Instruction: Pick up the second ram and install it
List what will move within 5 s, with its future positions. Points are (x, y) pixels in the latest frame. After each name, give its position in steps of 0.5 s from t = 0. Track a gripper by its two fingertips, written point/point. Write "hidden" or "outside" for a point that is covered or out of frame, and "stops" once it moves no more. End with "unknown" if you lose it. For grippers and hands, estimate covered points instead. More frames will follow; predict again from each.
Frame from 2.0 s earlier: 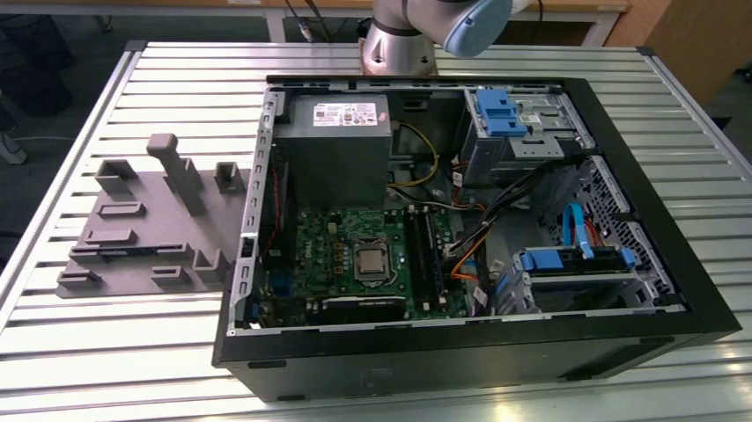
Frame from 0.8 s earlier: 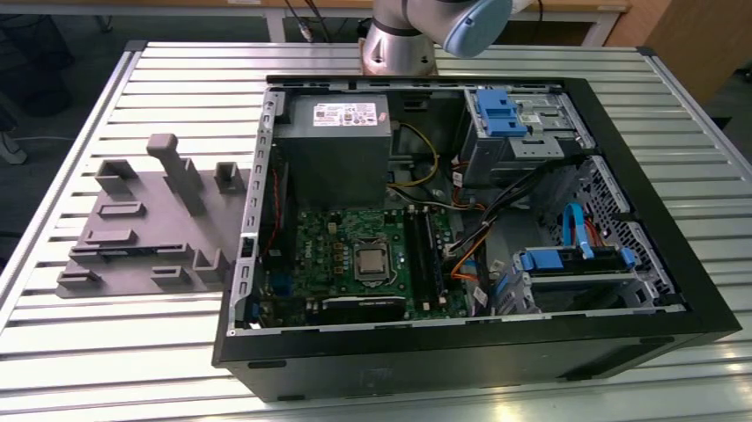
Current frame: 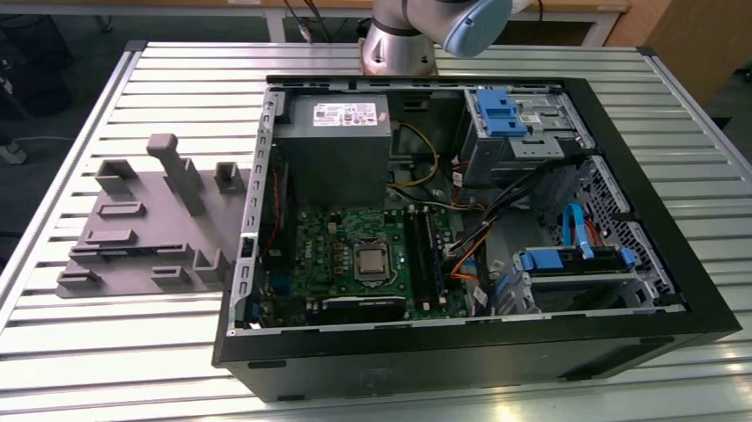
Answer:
gripper: (23, 129)/(13, 147) (31, 132)/(17, 155) (37, 139)/(22, 161) (38, 140)/(24, 163) (40, 141)/(26, 163) (45, 143)/(31, 166) (48, 151)/(35, 174) (53, 160)/(39, 183) (60, 166)/(47, 188) (65, 171)/(53, 194) (69, 175)/(57, 198)

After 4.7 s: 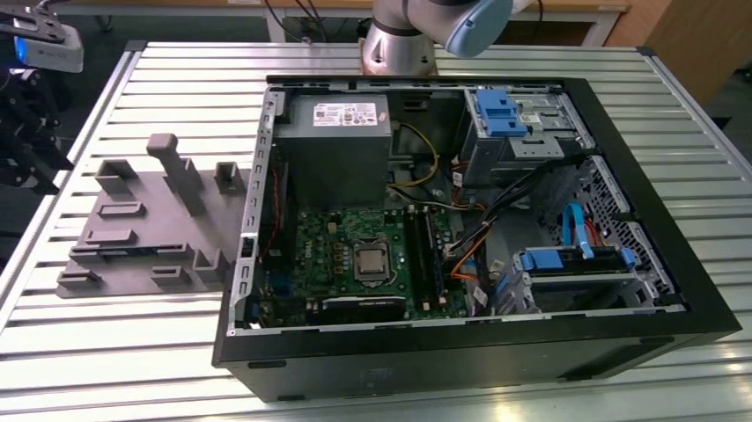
gripper: (67, 173)/(55, 196) (70, 176)/(57, 199) (70, 177)/(58, 199) (70, 177)/(58, 199) (71, 182)/(62, 199) (75, 189)/(66, 206) (78, 196)/(69, 213) (83, 201)/(74, 217) (87, 207)/(79, 224) stops

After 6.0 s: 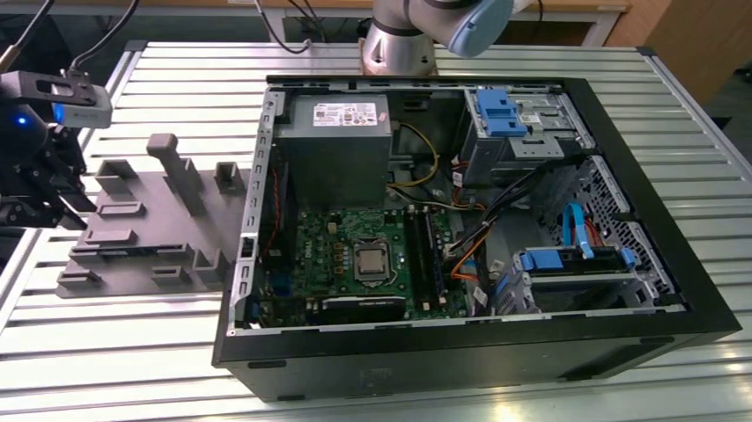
gripper: (90, 213)/(82, 230) (91, 216)/(83, 233) (96, 219)/(88, 235) (100, 222)/(92, 239) (101, 224)/(94, 240) (104, 228)/(96, 245) (110, 235)/(104, 251) (113, 237)/(107, 253) (115, 240)/(108, 256) (116, 242)/(110, 258) (120, 244)/(113, 260)

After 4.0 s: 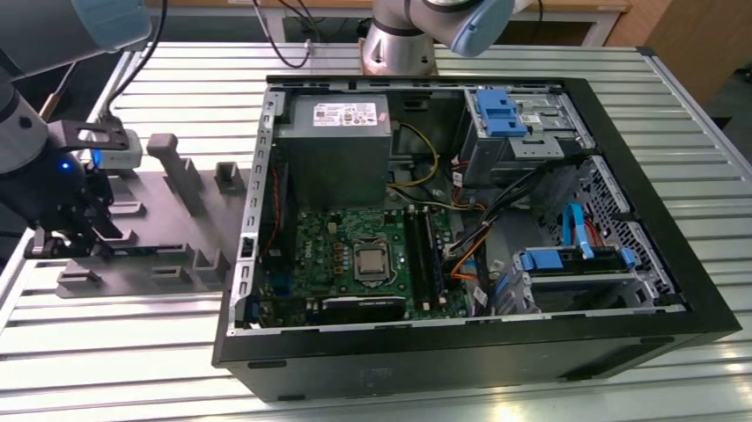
gripper: (115, 240)/(108, 256) (116, 242)/(110, 258) (120, 244)/(113, 260) (123, 245)/(117, 261) (125, 245)/(118, 261) (126, 246)/(120, 262) stops

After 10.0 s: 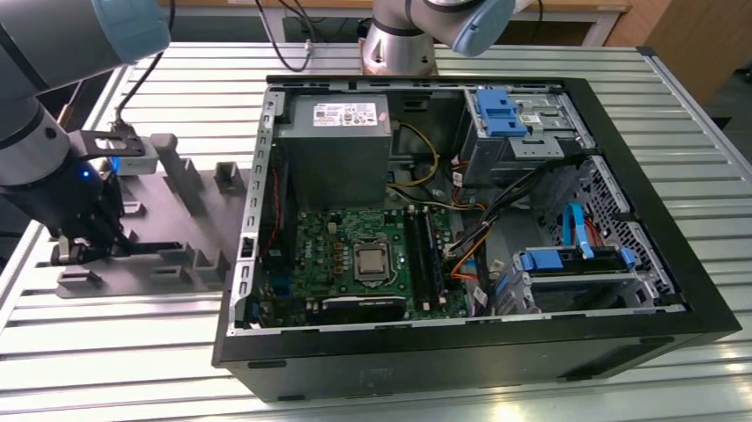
dark RAM stick: (126, 249) (123, 246) (121, 243) (119, 241) (116, 237) (114, 234) (112, 231) stops
gripper: (125, 253)/(124, 255) (122, 250)/(122, 253) (120, 247)/(119, 250) (118, 244)/(116, 247) (115, 242)/(114, 244) (112, 239)/(111, 241) (109, 236)/(108, 239) stops

